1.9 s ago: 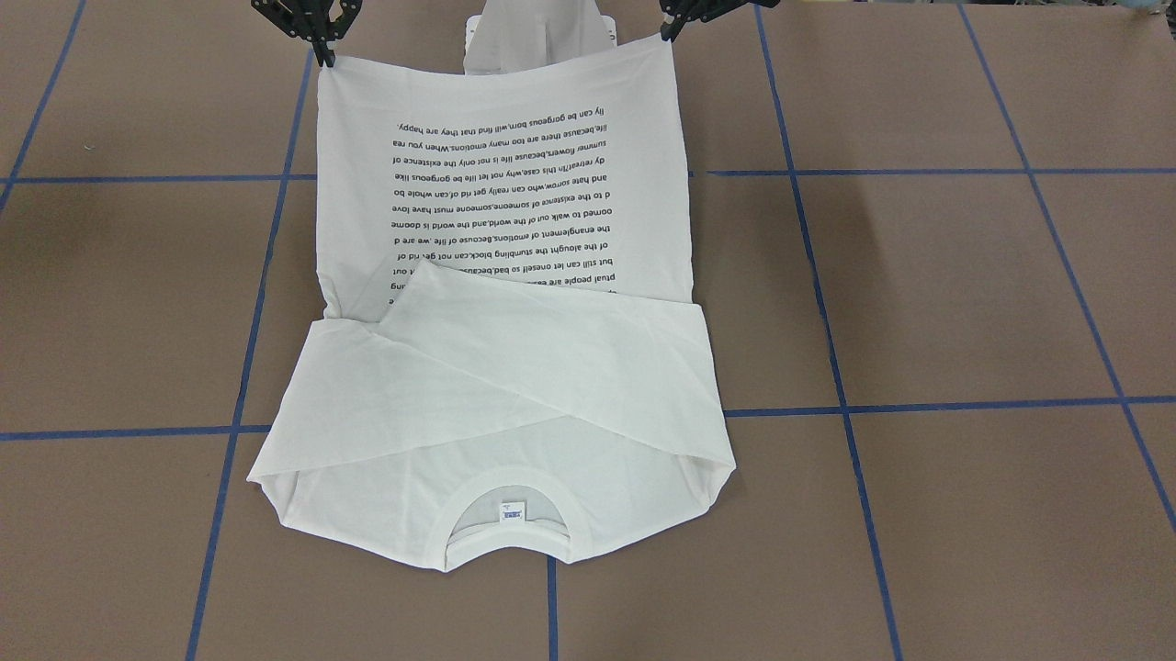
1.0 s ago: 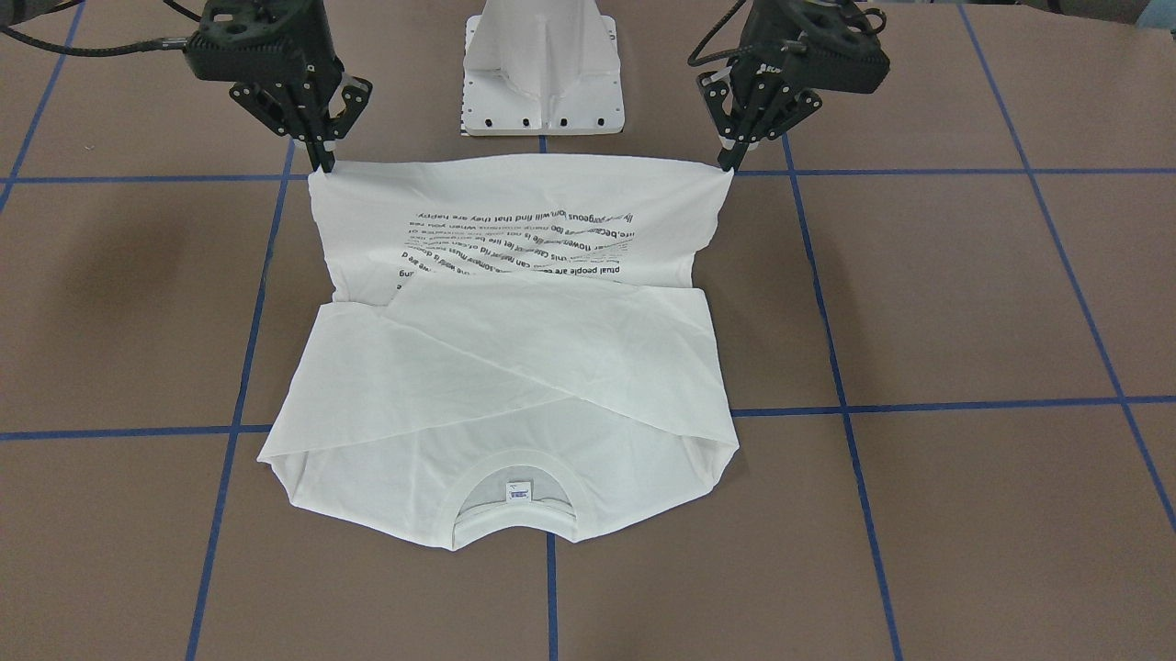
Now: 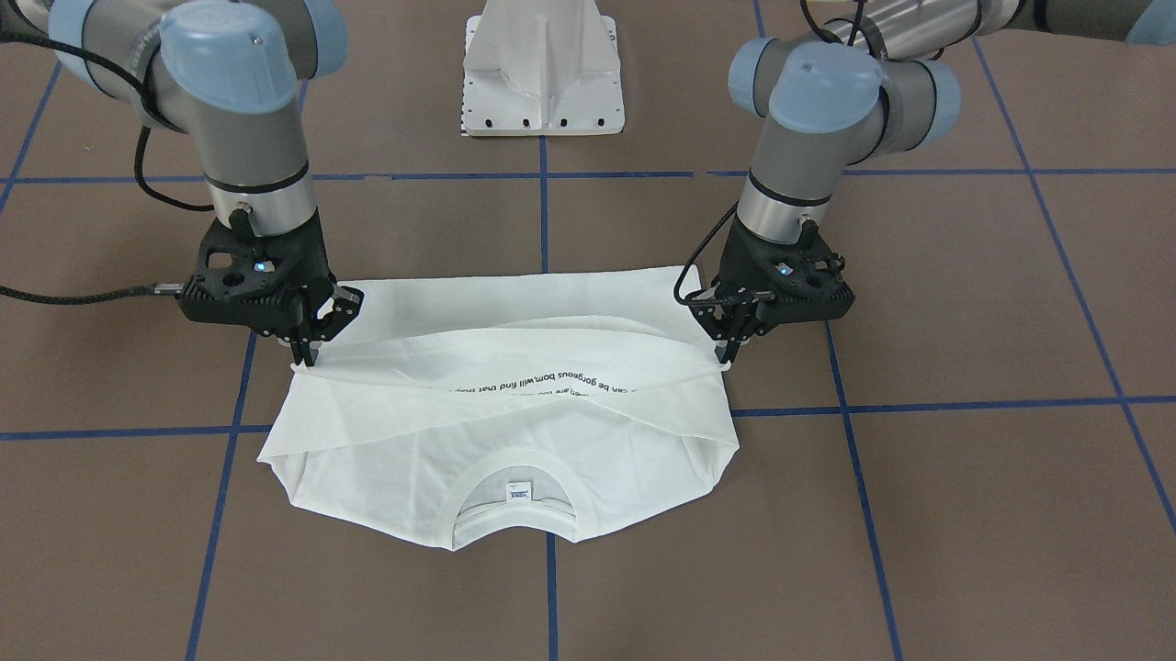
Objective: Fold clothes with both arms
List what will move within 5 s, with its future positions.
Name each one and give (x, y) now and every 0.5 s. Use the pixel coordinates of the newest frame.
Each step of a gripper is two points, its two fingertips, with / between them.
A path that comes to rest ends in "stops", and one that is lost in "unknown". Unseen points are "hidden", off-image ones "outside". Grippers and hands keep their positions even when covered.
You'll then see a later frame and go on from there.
white T-shirt: (509, 398) (509, 398) (509, 398) (509, 398) (509, 398) (509, 398) (509, 398) (544, 409) (616, 431) (686, 452) (689, 454)
robot's left gripper: (723, 358)/(723, 358) (721, 402)/(720, 402) (721, 401)/(710, 402) (731, 328)/(670, 324) (710, 282)/(653, 277) (691, 284)/(661, 283) (681, 285)/(680, 285) (729, 290)/(729, 290) (855, 388)/(855, 388) (914, 512)/(913, 512) (931, 486)/(893, 482)
robot's right gripper: (310, 360)/(307, 360) (305, 411)/(302, 411) (312, 414)/(297, 413) (349, 397)/(273, 398) (350, 392)/(270, 393) (350, 391)/(270, 392) (352, 390)/(272, 391) (364, 386)/(286, 390) (372, 382)/(296, 389) (392, 372)/(318, 380) (472, 349)/(403, 349)

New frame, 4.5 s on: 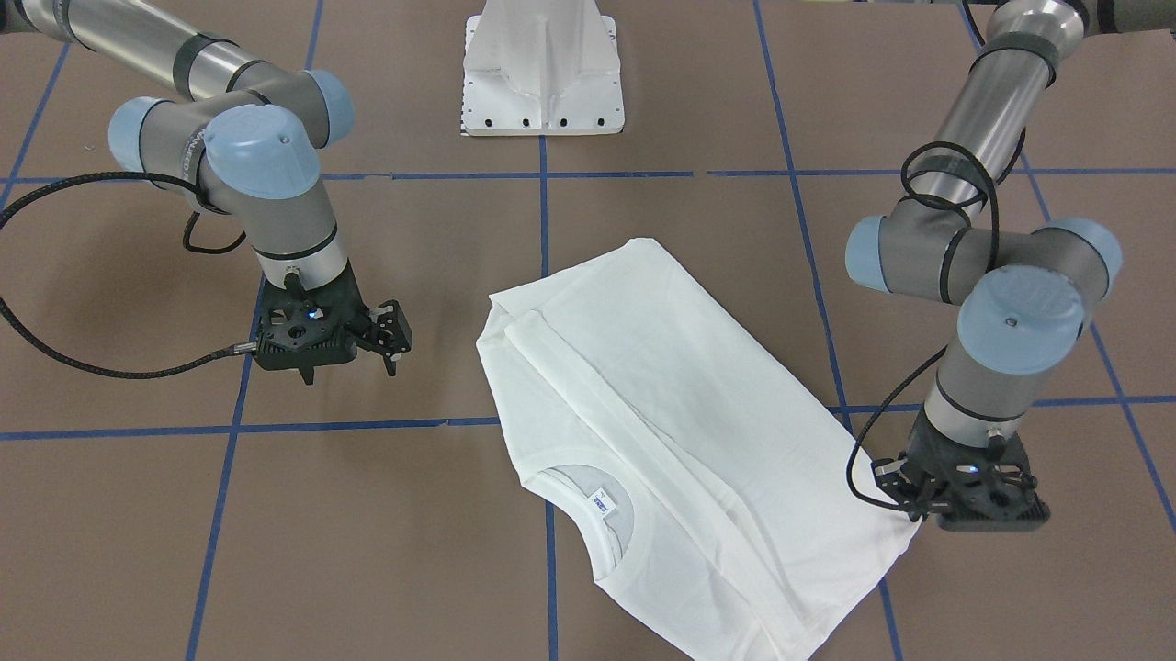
white T-shirt: (685, 452) (689, 454) (691, 455) (691, 455) (691, 455) (691, 455) (659, 433) (604, 393) (584, 379) stops
robot's left gripper: (913, 510)/(912, 510) (930, 489)/(894, 485) (916, 446)/(842, 441) (882, 431)/(810, 426) (879, 429)/(807, 425) (879, 429)/(807, 425) (878, 428)/(807, 423) (881, 423)/(810, 418) stops
robot's right gripper: (390, 373)/(315, 381) (468, 350)/(398, 351) (515, 339)/(457, 323) (508, 338)/(465, 317) (502, 336)/(478, 323) (494, 330)/(491, 329) (484, 307)/(484, 307) (442, 206)/(442, 206) (446, 177)/(445, 176) (475, 196)/(429, 185) (522, 286)/(455, 271)

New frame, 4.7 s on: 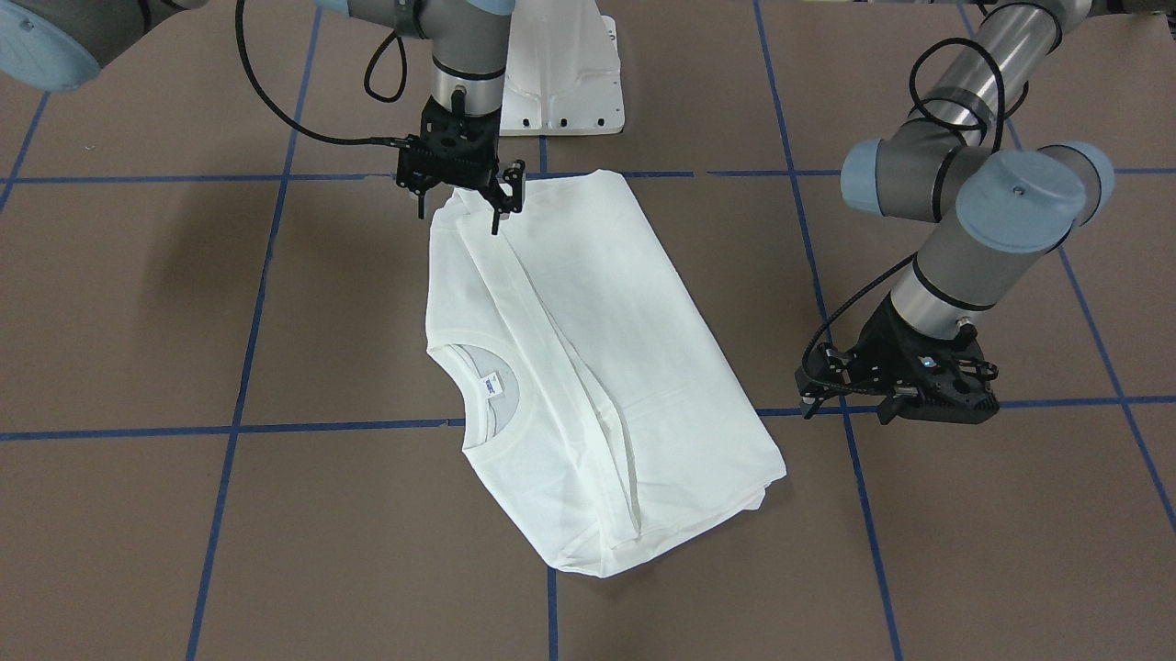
robot's right gripper: (494, 233)/(428, 219) (556, 335)/(490, 319) (606, 387)/(540, 375) (624, 409)/(558, 400) (621, 410)/(557, 403) (610, 415)/(547, 410) (581, 431)/(519, 429) (520, 463)/(457, 463) (513, 471)/(445, 474) (572, 420)/(503, 418) (569, 383)/(516, 380)

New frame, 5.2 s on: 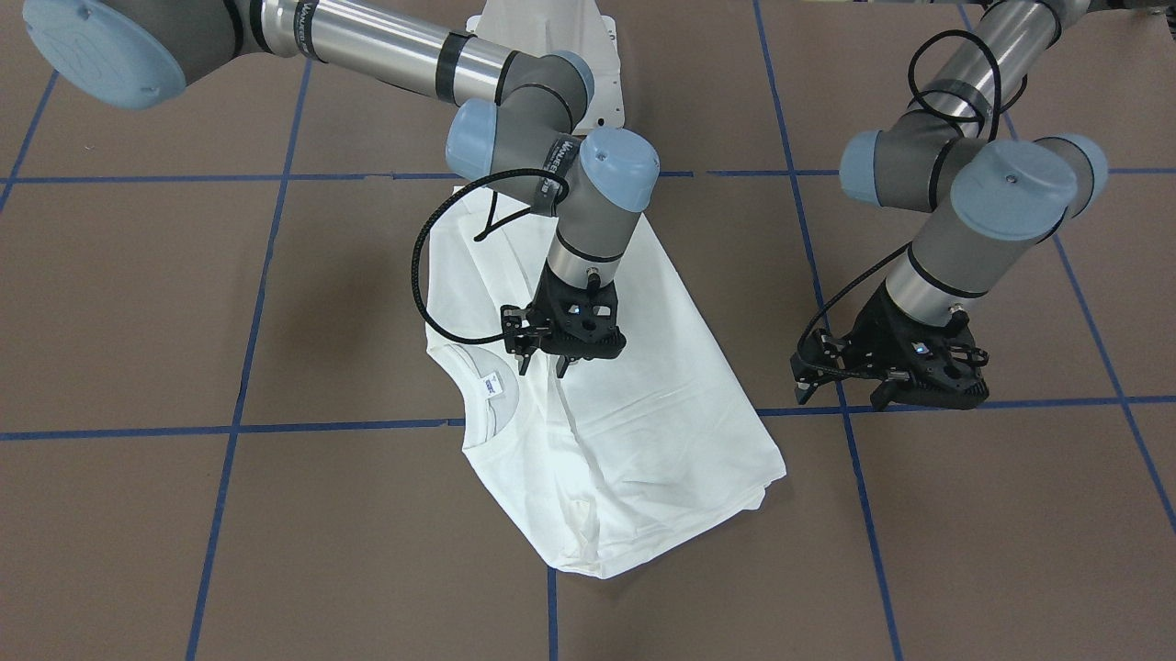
robot's right gripper: (561, 374)/(520, 371) (561, 355)/(533, 353) (555, 352)/(530, 350) (538, 356)/(537, 356) (489, 393)/(486, 393) (490, 401)/(462, 402) (507, 357)/(464, 360) (507, 317)/(451, 317) (481, 304)/(419, 302) (446, 285)/(382, 282) (508, 301)/(445, 300)

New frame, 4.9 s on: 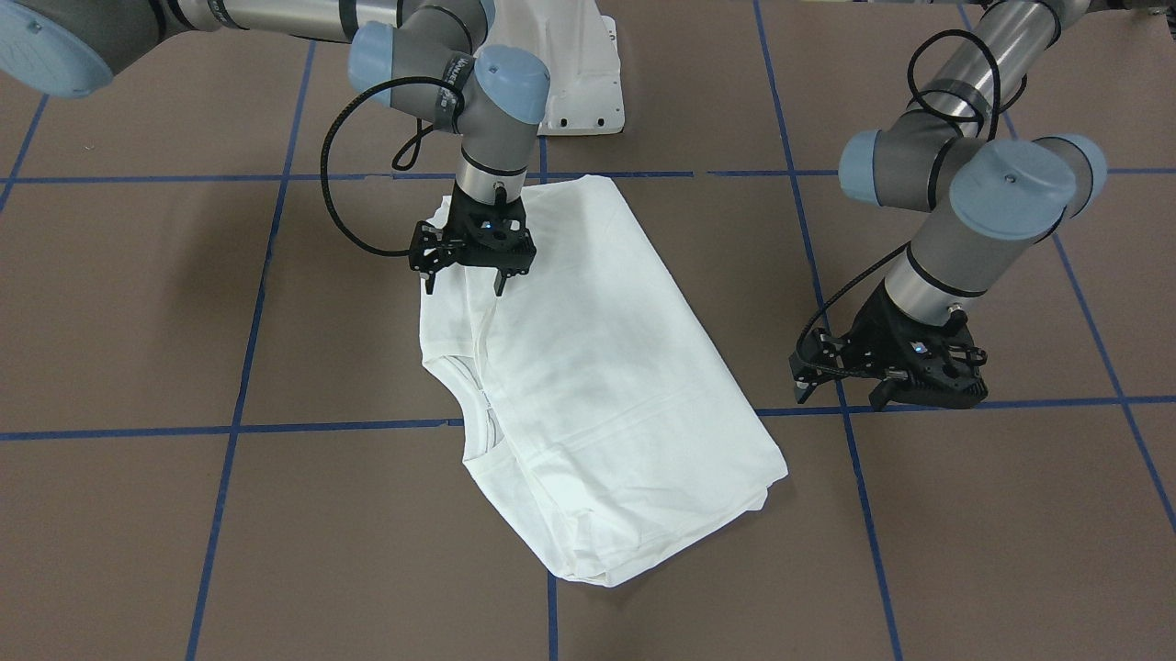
robot's left gripper: (869, 405)/(799, 397) (868, 405)/(799, 397) (865, 404)/(796, 396) (863, 403)/(794, 395) (862, 402)/(792, 394) (861, 402)/(792, 394) (800, 342)/(737, 338) (708, 247)/(655, 251) (652, 202)/(611, 214) (635, 194)/(595, 206) (621, 191)/(587, 202)
robot's right gripper: (490, 292)/(427, 290) (519, 313)/(457, 312) (502, 311)/(440, 308) (487, 316)/(425, 311) (439, 300)/(377, 292) (404, 288)/(342, 282) (439, 280)/(370, 284) (433, 275)/(363, 286) stops

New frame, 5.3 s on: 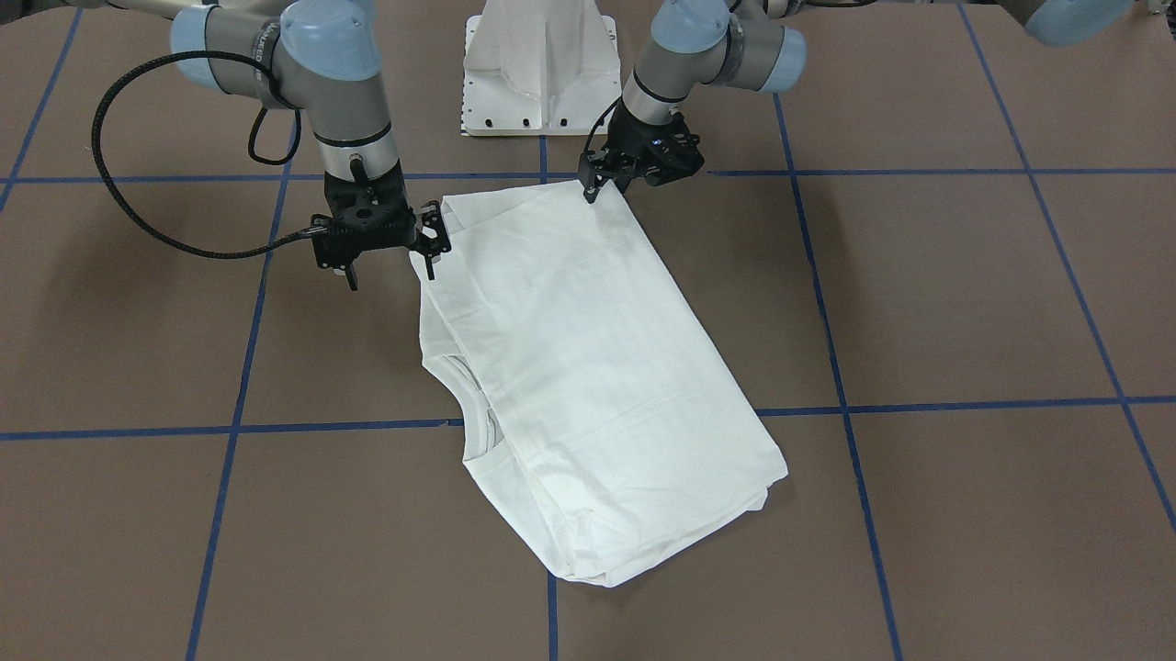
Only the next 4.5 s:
robot's left gripper: (617, 192)/(588, 200) (611, 188)/(585, 195) (596, 189)/(595, 189) (604, 201)/(603, 201) (629, 199)/(628, 199) (642, 188)/(641, 188) stops
robot's right gripper: (429, 278)/(359, 288) (427, 278)/(357, 288) (427, 278)/(358, 287) (440, 269)/(372, 271) (456, 245)/(394, 237) (457, 232)/(400, 219) (465, 227)/(418, 208) (468, 237)/(430, 219) (470, 238)/(435, 222) (469, 236)/(445, 225)

